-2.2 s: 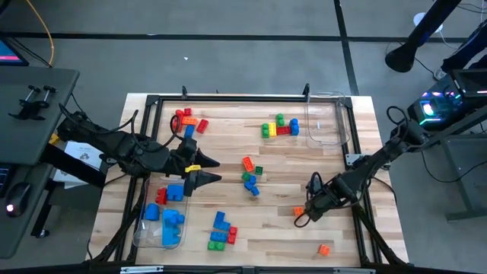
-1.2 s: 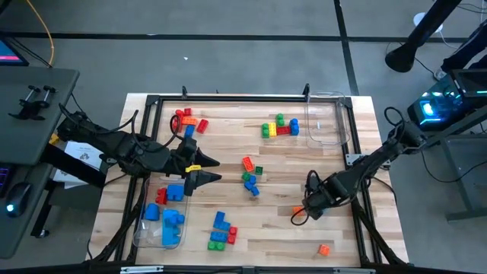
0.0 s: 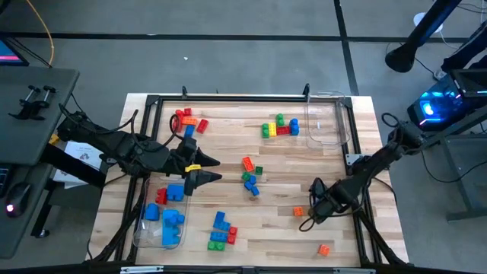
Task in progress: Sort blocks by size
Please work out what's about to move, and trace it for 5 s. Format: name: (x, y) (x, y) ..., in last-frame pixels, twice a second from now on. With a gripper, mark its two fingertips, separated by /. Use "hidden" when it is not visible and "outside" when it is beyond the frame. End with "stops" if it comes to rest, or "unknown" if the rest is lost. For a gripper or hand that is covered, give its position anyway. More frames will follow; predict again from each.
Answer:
blue block: hidden (266, 198) (200, 208) (175, 200) (178, 197) (182, 194) stops
robot's left gripper: (220, 164)/(222, 175) (219, 173)/(218, 187) (218, 177)/(215, 192) (219, 176)/(214, 191) (216, 176)/(211, 191) (214, 171)/(209, 187) (225, 143)/(226, 158) (254, 130)/(258, 136) (250, 118)/(251, 125) (232, 100)/(231, 106) (233, 102)/(232, 109)
robot's right gripper: (319, 211)/(329, 201) (257, 207)/(264, 196) (189, 218)/(193, 205) (168, 209)/(173, 196) (183, 193)/(188, 180) (247, 164)/(250, 149) (300, 151)/(314, 147) (284, 121)/(296, 116) (288, 122)/(300, 118) stops

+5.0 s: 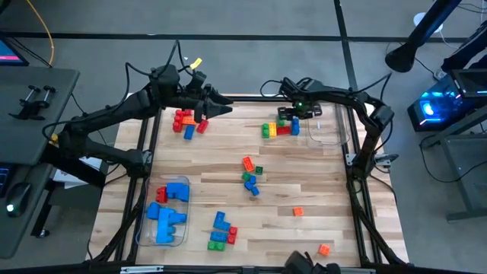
rounded blue block: (294, 127) (294, 127) (304, 108) (325, 111) (318, 123) stops
green block: (280, 119) (280, 119) (280, 119) (280, 119) (280, 119) (280, 119) hidden hidden hidden hidden (246, 139)
robot's left gripper: (233, 102)/(232, 109) (233, 101)/(233, 107) (233, 97)/(233, 104) (234, 98)/(234, 106) (234, 99)/(234, 106) (233, 99)/(234, 106) (233, 102)/(234, 108) (233, 101)/(234, 108) (237, 103)/(238, 111) (237, 128)/(233, 135) (214, 117)/(211, 126)
robot's right gripper: (291, 120)/(301, 119) (290, 124)/(298, 123) (286, 106)/(291, 104) (324, 110)/(330, 109) (310, 103)/(326, 101) (275, 119)/(289, 116) (274, 119)/(286, 118) (280, 109)/(285, 107) (327, 105)/(334, 104) (309, 102)/(314, 101) (230, 157)/(232, 153)

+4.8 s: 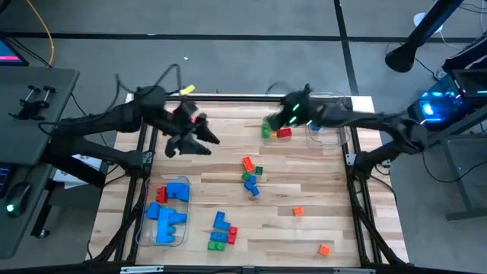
rounded blue block: (317, 122) (317, 122) (317, 122) (317, 122) (317, 122) (317, 122) (317, 122) (318, 122) (321, 116) (288, 122) (227, 150)
green block: (268, 124) (214, 161) (172, 196) (174, 201) stops
robot's left gripper: (219, 141)/(212, 151) (211, 108)/(211, 117) (211, 120)/(209, 130) (211, 115)/(209, 125) (208, 97)/(208, 106) (208, 86)/(212, 95) (220, 96)/(223, 104) (220, 96)/(223, 103) (220, 93)/(223, 101) (212, 85)/(214, 94) (213, 90)/(214, 99)
robot's right gripper: (264, 122)/(267, 120) (195, 189)/(195, 185) (163, 196)/(165, 187) (194, 162)/(198, 148) (262, 101)/(268, 93) (314, 110)/(325, 108) (314, 121)/(325, 121) (313, 120)/(324, 120) (317, 121)/(323, 120) (297, 93)/(302, 93) (217, 155)/(218, 152)

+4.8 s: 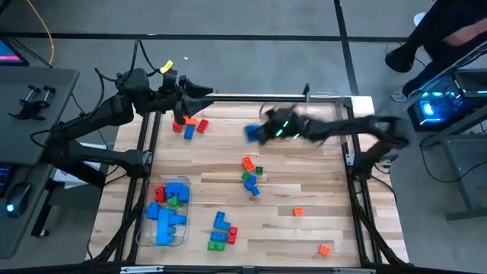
rounded blue block: (253, 133) (191, 174) (174, 190) (168, 192) (161, 195) stops
large red block: (178, 121) (178, 121) (178, 121) (178, 121) (178, 121) (178, 121) (178, 121) (178, 121) (175, 136) (171, 161) (167, 186)
robot's left gripper: (213, 90)/(214, 100) (213, 90)/(214, 99) (213, 90)/(214, 99) (213, 90)/(214, 99) (214, 92)/(216, 101) (182, 110)/(194, 113) (172, 116)/(184, 117) (173, 119)/(184, 119) (176, 120)/(182, 121) (178, 117)/(181, 117) (165, 178)/(168, 179)
robot's right gripper: (247, 133)/(250, 131) (188, 176)/(188, 171) (175, 193)/(173, 183) (184, 170)/(185, 153) (244, 134)/(248, 122) (268, 135)/(277, 128) (269, 142)/(279, 134) stops

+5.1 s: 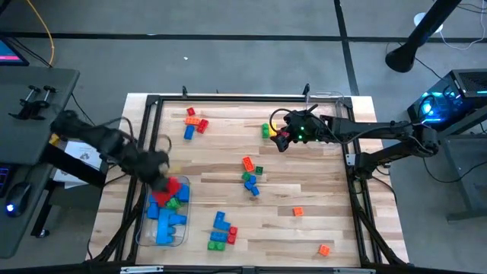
large red block: (166, 191) (168, 213) (171, 231) (172, 234) stops
robot's left gripper: (164, 190)/(166, 192) (152, 224)/(153, 230) (161, 233)/(161, 243) (196, 191)/(197, 200) (234, 136)/(238, 141) (232, 106)/(235, 109) (217, 100)/(219, 104) (217, 103)/(220, 107) stops
robot's right gripper: (270, 138)/(281, 130) (271, 137)/(281, 129) (272, 138)/(282, 129) (266, 142)/(274, 134) (270, 140)/(282, 138) (260, 128)/(273, 123) (263, 128)/(272, 125) (258, 128)/(266, 125) (256, 127)/(264, 124) (253, 128)/(261, 125) (253, 134)/(259, 131)

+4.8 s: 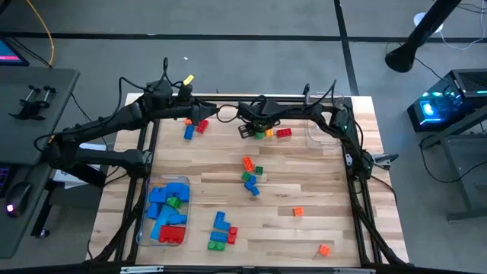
green block: (259, 132) hidden (193, 180) (179, 193) (180, 200) (182, 209) stops
robot's left gripper: (217, 106)/(220, 110) (209, 88)/(209, 92) (194, 80)/(191, 85) (200, 82)/(199, 85) (200, 81)/(199, 85) (200, 81)/(198, 85) (203, 87)/(202, 92) (233, 115)/(232, 118) (238, 155)/(236, 160) (228, 151)/(229, 158) (210, 128)/(211, 136)
robot's right gripper: (253, 133)/(261, 130) (243, 130)/(248, 127) (197, 175)/(199, 170) (173, 194)/(172, 189) (171, 200)/(170, 186) (214, 161)/(214, 147) (260, 156)/(264, 143) (289, 177)/(298, 168) (272, 183)/(276, 168) (261, 176)/(262, 161) (258, 178)/(259, 164)

